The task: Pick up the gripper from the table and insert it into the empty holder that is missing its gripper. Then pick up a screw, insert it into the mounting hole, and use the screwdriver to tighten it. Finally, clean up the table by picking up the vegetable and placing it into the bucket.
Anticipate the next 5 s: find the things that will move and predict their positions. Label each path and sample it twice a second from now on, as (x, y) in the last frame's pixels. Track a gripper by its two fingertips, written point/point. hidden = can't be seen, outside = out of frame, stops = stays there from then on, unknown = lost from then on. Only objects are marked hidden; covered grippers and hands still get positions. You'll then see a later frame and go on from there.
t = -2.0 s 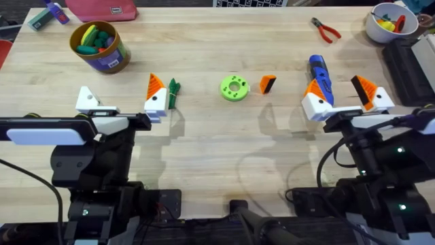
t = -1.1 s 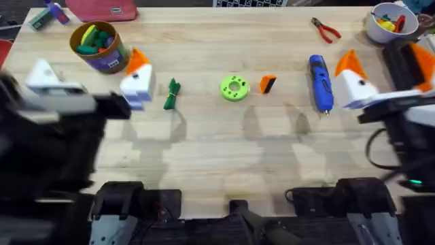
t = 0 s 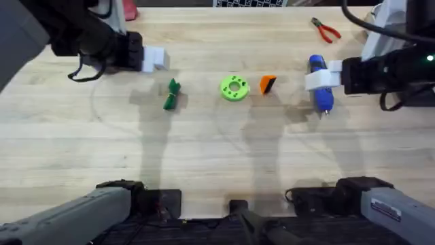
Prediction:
left gripper: (112, 67)/(164, 69) (138, 79)/(180, 95) (129, 72)/(174, 85) (120, 65)/(167, 74) (114, 59)/(165, 65) (122, 58)/(179, 63) (122, 58)/(179, 63) (122, 61)/(178, 67) (117, 60)/(177, 65) (110, 58)/(176, 62) (106, 65)/(176, 68)

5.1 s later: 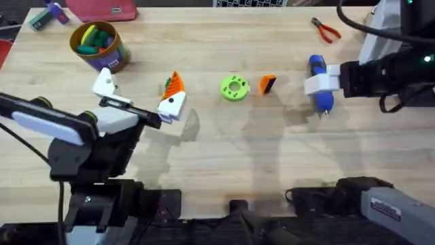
left gripper: (106, 68)/(175, 71) (120, 74)/(186, 86) (146, 82)/(205, 108) (159, 87)/(213, 119) (164, 89)/(216, 124) stops
right gripper: (308, 89)/(358, 89) (308, 89)/(358, 89) (308, 89)/(358, 89) (308, 89)/(358, 89) (308, 89)/(358, 89) (308, 89)/(358, 89) (303, 87)/(351, 86) (290, 82)/(335, 78) (277, 77)/(319, 71) (267, 75)/(305, 68) (261, 80)/(294, 75)

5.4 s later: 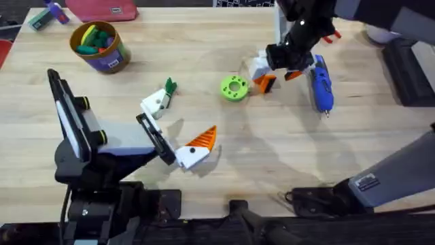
orange gripper finger with black pad: (268, 84) (267, 84) (267, 84) (257, 54) (247, 25) (232, 28) (214, 73) (209, 97) (198, 95) (189, 98) (180, 104)
right gripper: (257, 84)/(285, 80) (262, 86)/(275, 83) (265, 86)/(272, 84) (254, 54)/(259, 56) (243, 23)/(246, 27) (228, 26)/(230, 32) (211, 73)/(214, 78) (211, 96)/(214, 100) (203, 93)/(207, 98) (195, 95)/(199, 99) (187, 100)/(192, 104)

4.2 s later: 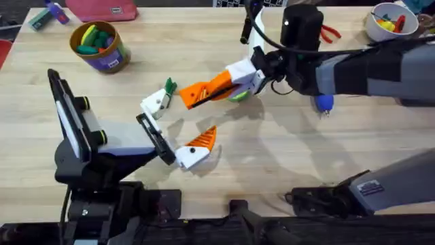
orange gripper finger with black pad: (194, 95) (186, 100) (178, 105) (176, 104) (174, 103) (170, 102) stops
right gripper: (200, 92)/(204, 97) (192, 97)/(196, 101) (185, 101)/(190, 105) (182, 99)/(187, 104) (179, 97)/(184, 101) (173, 96)/(178, 100) (170, 95)/(176, 100) (169, 95)/(174, 99) stops

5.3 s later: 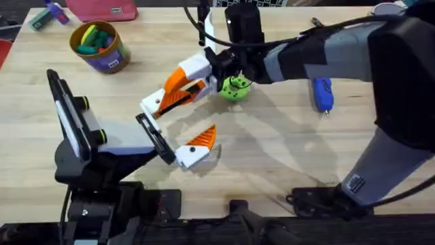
right gripper: (165, 93)/(179, 104) (167, 84)/(184, 100) (211, 56)/(231, 72) (239, 64)/(273, 66) (235, 77)/(274, 73) (231, 80)/(266, 79) (232, 81)/(256, 82) (233, 84)/(254, 84) (232, 86)/(252, 85) (234, 87)/(249, 86) (239, 87)/(247, 86)

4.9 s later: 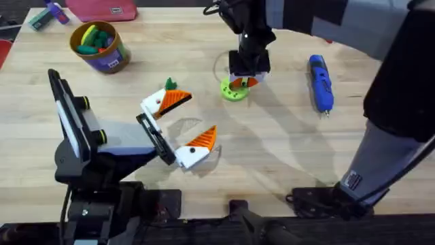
small black screw: (244, 84) (244, 84) (248, 75) (243, 49) hidden hidden hidden hidden hidden hidden hidden
right gripper: (239, 87)/(247, 86) (243, 86)/(246, 86) (247, 76)/(250, 76) (233, 52)/(236, 51) (193, 66)/(196, 64) (170, 98)/(173, 96) (169, 100)/(172, 99) (165, 101)/(169, 100) (160, 101)/(163, 100) (157, 100)/(160, 100) (156, 102)/(160, 101)

